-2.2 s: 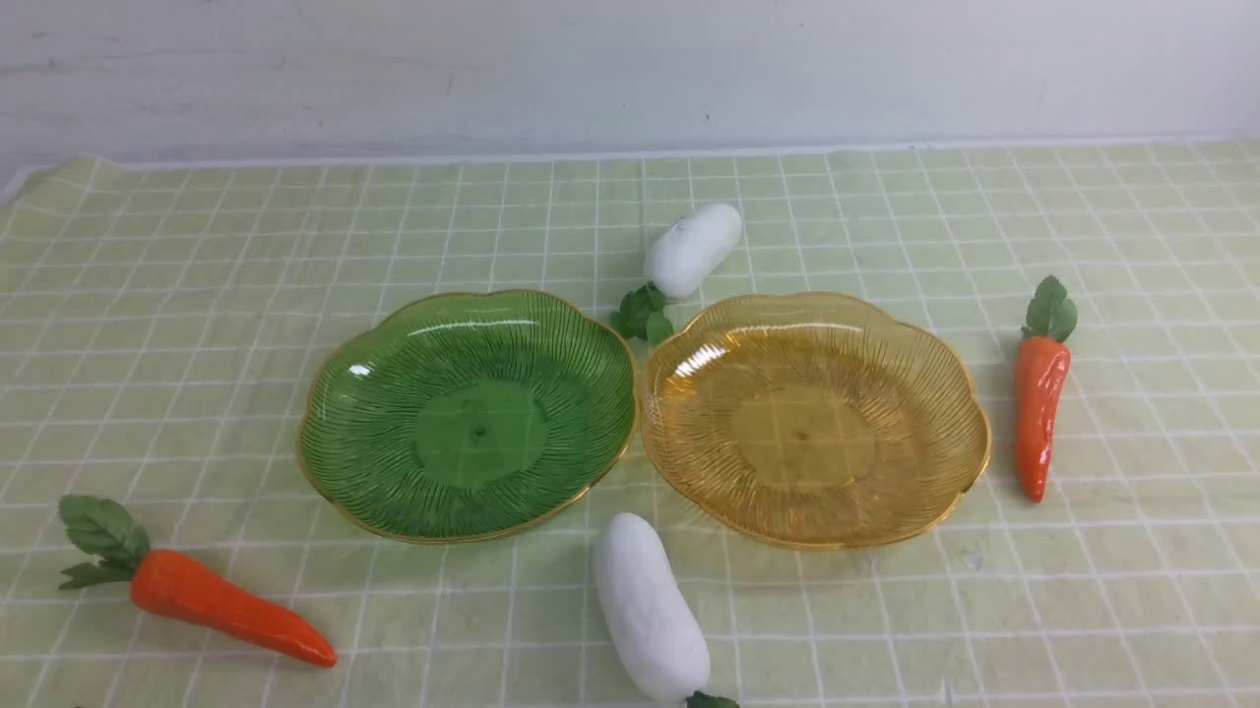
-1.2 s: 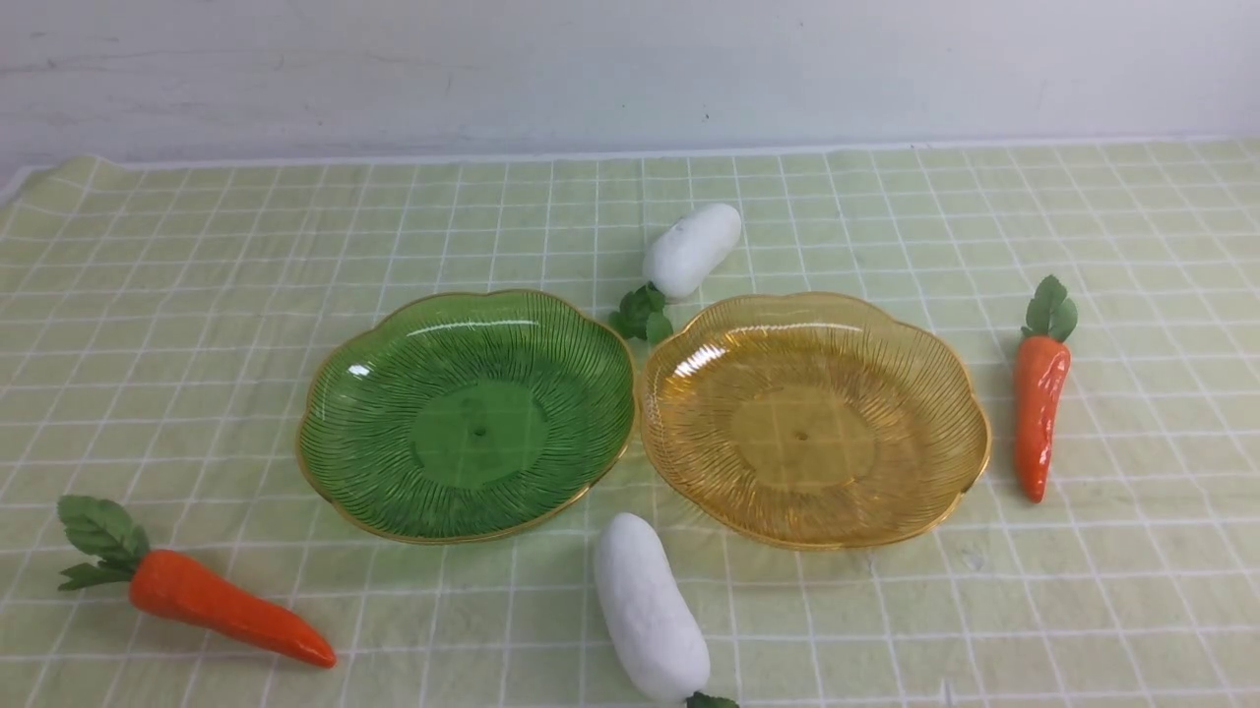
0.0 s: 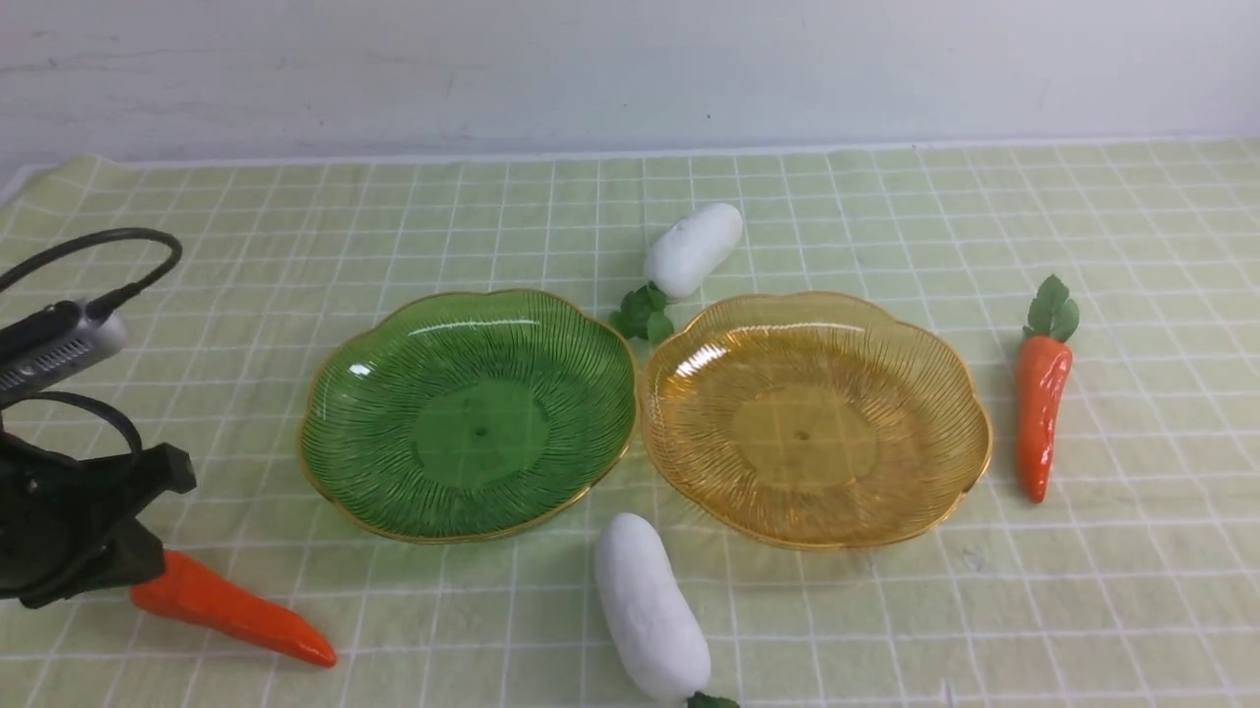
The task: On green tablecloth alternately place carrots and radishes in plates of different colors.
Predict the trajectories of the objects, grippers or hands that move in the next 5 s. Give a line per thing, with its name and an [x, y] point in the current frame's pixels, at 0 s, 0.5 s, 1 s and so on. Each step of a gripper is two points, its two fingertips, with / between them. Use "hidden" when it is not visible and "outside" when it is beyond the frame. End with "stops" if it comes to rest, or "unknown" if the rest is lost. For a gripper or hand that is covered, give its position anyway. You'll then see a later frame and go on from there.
orange carrot with leaves: [201, 588] [230, 503] [260, 418] [357, 386] [452, 399] [478, 407] [467, 408] stops
orange carrot with leaves: [1042, 385] [1042, 385] [1042, 385] [1042, 385] [1047, 315] [784, 269] [559, 353] hidden [508, 413] stops
white radish with leaves: [654, 616] [654, 616] [654, 616] [654, 616] [654, 616] [654, 616] [654, 616] [654, 616] [645, 623] [679, 570] [745, 474]
robot's left gripper: [162, 562]/[162, 562] [162, 632]/[234, 584] [182, 554]/[223, 531] [385, 347]/[423, 345] [383, 374]/[447, 370] [312, 370]/[312, 370] [331, 543]/[335, 543] [609, 544]/[648, 545] [596, 588]/[677, 581] [639, 510]/[703, 506] [747, 376]/[805, 378]
robot's right gripper: outside outside [1202, 371]/[1202, 371] [1063, 384]/[1117, 395] [1049, 397]/[1083, 402] [721, 267]/[752, 273] [533, 343]/[599, 346] [886, 136]/[888, 135] [917, 202]/[917, 202] [909, 193]/[909, 193] [922, 128]/[922, 128]

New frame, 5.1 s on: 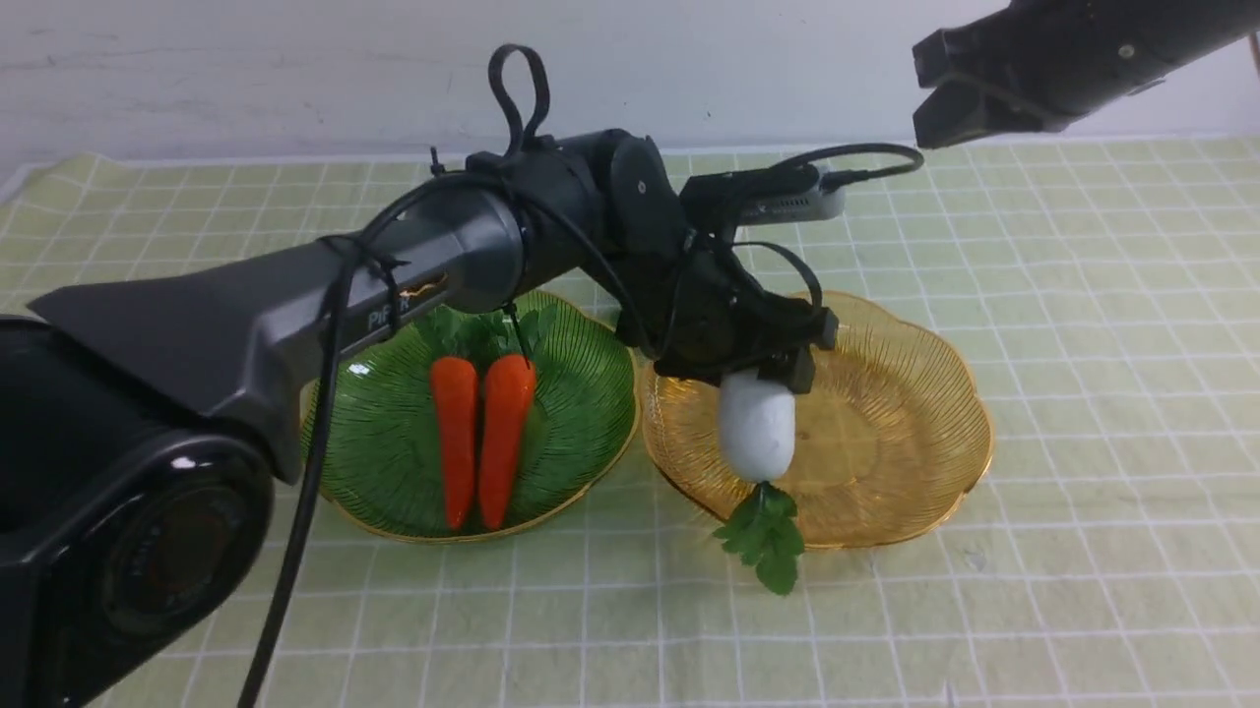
white radish with leaves: hidden [681, 265] [681, 265] [681, 265] [680, 263] [680, 261] [682, 260] [684, 259] [686, 257] [689, 254] [765, 154]
robot's left gripper: [751, 380]/[811, 383] [543, 286]/[552, 288] [331, 346]/[331, 346] [241, 300]/[241, 300] stops
robot's right gripper: [925, 128]/[925, 128] [855, 126]/[857, 126] [701, 179]/[750, 205] [672, 213]/[731, 251] [669, 232]/[713, 257] [693, 217]/[713, 225] [721, 210]/[727, 211] [664, 238]/[722, 234] [662, 267]/[710, 259] [665, 268]/[703, 263] [742, 163]/[784, 160]

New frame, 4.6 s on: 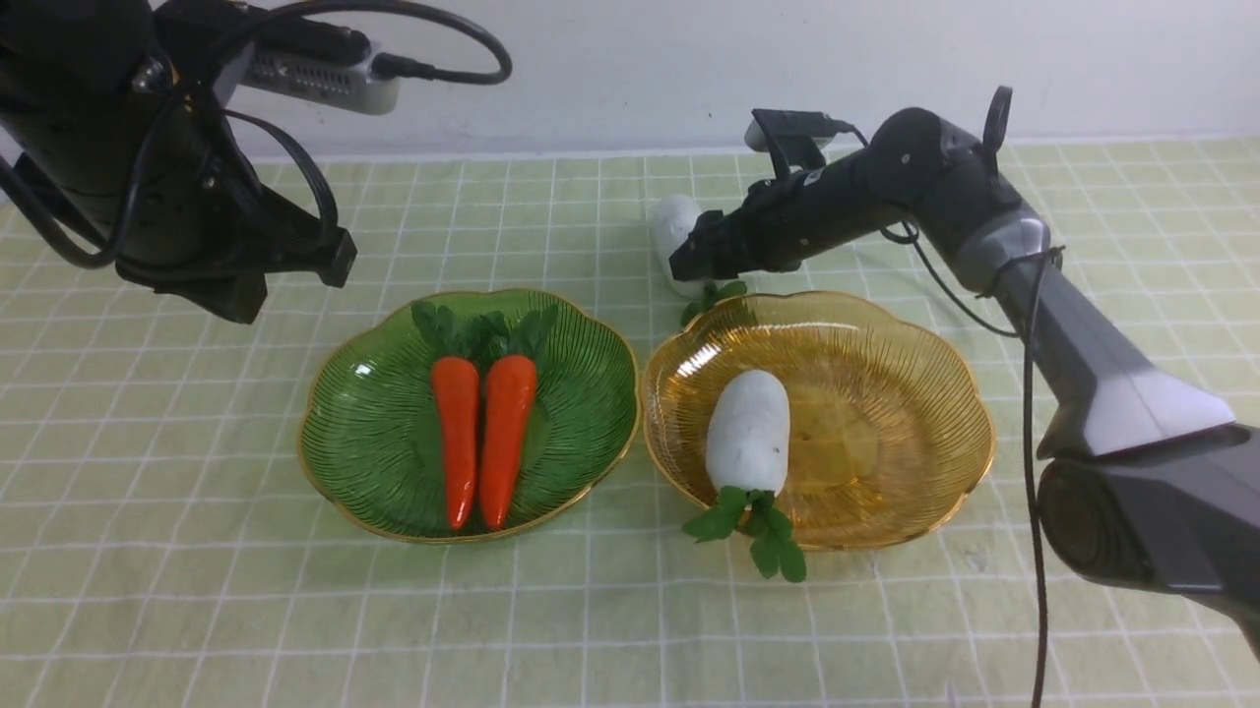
white radish with leaves: [689, 254] [784, 129] [900, 53] [894, 360] [860, 425] stops
robot's left gripper: [246, 302]/[246, 302] [245, 302]/[245, 302] [190, 261]/[190, 261] [180, 250]/[180, 250] [55, 168]/[55, 168] outside [67, 498]/[67, 498] outside outside [35, 661]/[35, 661] outside
robot's right gripper: [675, 268]/[713, 263] [756, 125]/[800, 124] [874, 54]/[935, 50] [865, 363]/[922, 357] [901, 253]/[980, 246] outside outside outside stops

